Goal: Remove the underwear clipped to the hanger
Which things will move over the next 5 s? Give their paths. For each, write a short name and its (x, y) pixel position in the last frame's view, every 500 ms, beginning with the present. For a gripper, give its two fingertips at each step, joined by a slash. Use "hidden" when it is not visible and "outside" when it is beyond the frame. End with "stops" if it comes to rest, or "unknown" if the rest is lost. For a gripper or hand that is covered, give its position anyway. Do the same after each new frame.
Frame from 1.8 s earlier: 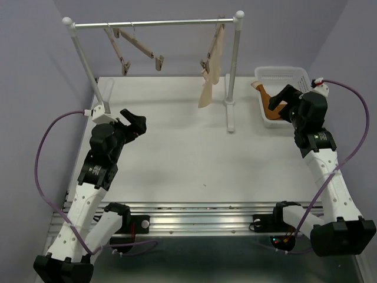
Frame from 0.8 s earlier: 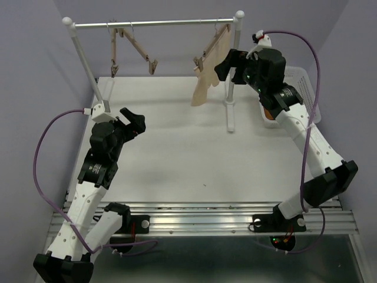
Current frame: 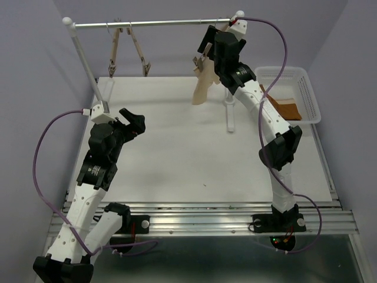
beige underwear: (210, 67) (211, 68) (213, 66) (212, 64) (212, 63) (213, 67) (210, 78) (204, 81) (206, 98) (206, 112) (210, 118)
wooden clip hanger: (213, 43) (214, 43) (216, 43) (215, 40) (214, 38) (213, 40) (209, 55) (209, 64) (207, 81) (206, 95) (209, 103)
robot's left gripper: (125, 124)/(143, 116) (126, 124)/(143, 116) (126, 124)/(143, 116) (125, 124)/(142, 116) (124, 124)/(141, 115) (124, 124)/(141, 115) (124, 124)/(141, 115) (124, 124)/(141, 116) (128, 123)/(145, 116) (149, 114)/(162, 106) (162, 104)/(171, 93)
robot's right gripper: (205, 40)/(226, 48) (207, 41)/(223, 47) (211, 41)/(219, 44) (208, 42)/(216, 43) (206, 37)/(215, 37) (205, 44)/(214, 43) (203, 53)/(210, 50) (209, 49)/(209, 49) (207, 67)/(207, 67) (203, 83)/(203, 83) (206, 98)/(206, 98)

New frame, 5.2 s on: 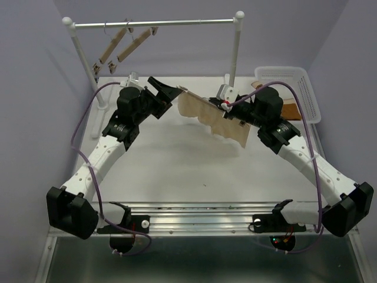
beige underwear: (214, 119) (214, 117) (215, 117) (216, 117) (215, 120) (213, 120) (212, 127) (210, 127) stops
wooden clip hanger: (212, 105) (213, 105) (213, 106) (214, 107) (214, 109) (213, 109) (212, 115) (211, 117) stops
robot's left gripper: (171, 103)/(180, 90) (176, 98)/(185, 83) (176, 99)/(185, 86) (179, 97)/(184, 89) (181, 97)/(185, 92) (180, 96)/(184, 91) (181, 97)/(185, 92) (182, 94)/(186, 89) (186, 95)/(190, 90) (182, 94)/(192, 81) (183, 93)/(191, 83)
robot's right gripper: (208, 99)/(208, 99) (207, 102)/(207, 102) (204, 105)/(204, 105) (203, 106)/(203, 106) (203, 108)/(203, 108) (203, 111)/(203, 111) (195, 123)/(195, 123) stops

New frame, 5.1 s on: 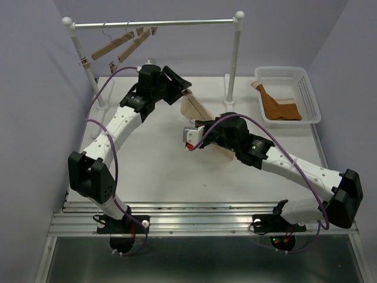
beige underwear: (208, 127) (213, 135) (220, 149) (210, 150) (199, 153) (191, 155) (191, 154) (191, 154) (191, 153) (189, 151) (189, 150)
wooden clip hanger: (209, 117) (209, 119) (207, 116) (205, 109) (204, 106) (199, 107) (199, 106) (200, 106) (201, 104) (198, 98) (194, 92)
robot's left gripper: (183, 93)/(191, 84) (186, 95)/(189, 92) (185, 95)/(189, 91) (179, 94)/(191, 81) (167, 104)/(180, 95) (193, 116)/(207, 116) (198, 115)/(206, 115) (202, 116)/(202, 116) (199, 114)/(200, 114) (187, 107)/(188, 107) (190, 104)/(191, 103)
robot's right gripper: (193, 122)/(193, 122) (194, 124)/(194, 124) (194, 121)/(194, 121) (197, 102)/(197, 102) (199, 90)/(199, 90) (198, 92)/(198, 92) (199, 91)/(199, 91) (203, 91)/(203, 91) (195, 90)/(209, 90) (201, 87)/(220, 86) (204, 103)/(210, 101)

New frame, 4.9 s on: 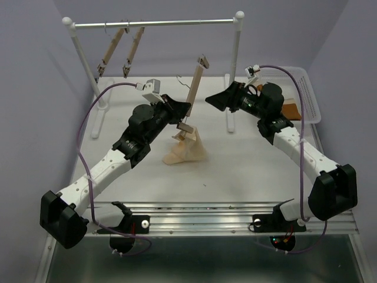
beige underwear: (188, 149) (193, 152) (198, 154) (201, 145) (203, 141) (201, 141) (199, 141) (199, 140) stops
wooden clip hanger: (193, 92) (199, 93) (203, 92) (199, 80) (194, 72) (192, 72) (190, 71) (193, 69) stops
robot's left gripper: (188, 103)/(189, 103) (197, 109)/(198, 109) (196, 105)/(197, 105) (193, 95)/(194, 94) (190, 87)/(190, 87) (190, 87)/(190, 87) (189, 87)/(190, 87) (184, 91)/(192, 87) (179, 98)/(190, 94) (190, 107)/(196, 107) (188, 109)/(191, 109)
robot's right gripper: (206, 99)/(214, 99) (207, 100)/(208, 95) (206, 101)/(209, 96) (205, 119)/(205, 109) (198, 124)/(195, 116) (198, 119)/(195, 115) (194, 118)/(193, 117) stops

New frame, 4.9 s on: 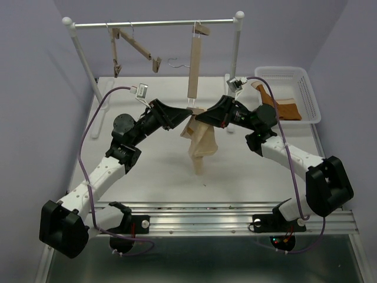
beige underwear: (201, 138) (201, 138) (200, 138) (202, 137) (212, 128) (226, 116) (245, 97) (266, 97) (283, 84) (285, 94) (284, 104)
wooden clip hanger: (194, 68) (193, 68) (193, 68) (193, 69) (187, 68) (177, 66) (170, 65) (179, 72) (181, 74) (178, 67) (174, 51)
robot's left gripper: (188, 109)/(191, 110) (190, 109)/(192, 109) (189, 108)/(191, 108) (188, 106)/(189, 105) (188, 106)/(190, 105) (176, 103)/(179, 101) (169, 101)/(174, 100) (174, 109)/(181, 110) (169, 106)/(176, 108) (165, 101)/(172, 103) (158, 76)/(165, 79)
robot's right gripper: (195, 116)/(195, 115) (194, 116)/(194, 115) (193, 115)/(193, 115) (193, 119)/(193, 117) (196, 116)/(196, 116) (209, 108)/(209, 108) (250, 66)/(250, 66) (286, 55)/(286, 55) (302, 48)/(302, 48) (286, 58)/(307, 60) (282, 56)/(303, 56)

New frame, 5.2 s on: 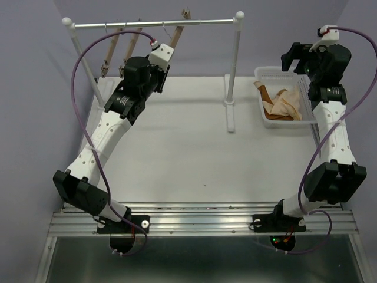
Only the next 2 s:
wooden clip hanger: (173, 45) (170, 35) (164, 38) (155, 43) (151, 45)
robot's left gripper: (156, 71)/(163, 75) (153, 61)/(159, 64) (150, 67)/(156, 70) (141, 73)/(161, 76) (136, 90)/(158, 87)
robot's right gripper: (282, 56)/(304, 55) (278, 65)/(299, 65) (278, 67)/(299, 67) (277, 68)/(298, 69) (285, 74)/(303, 84)

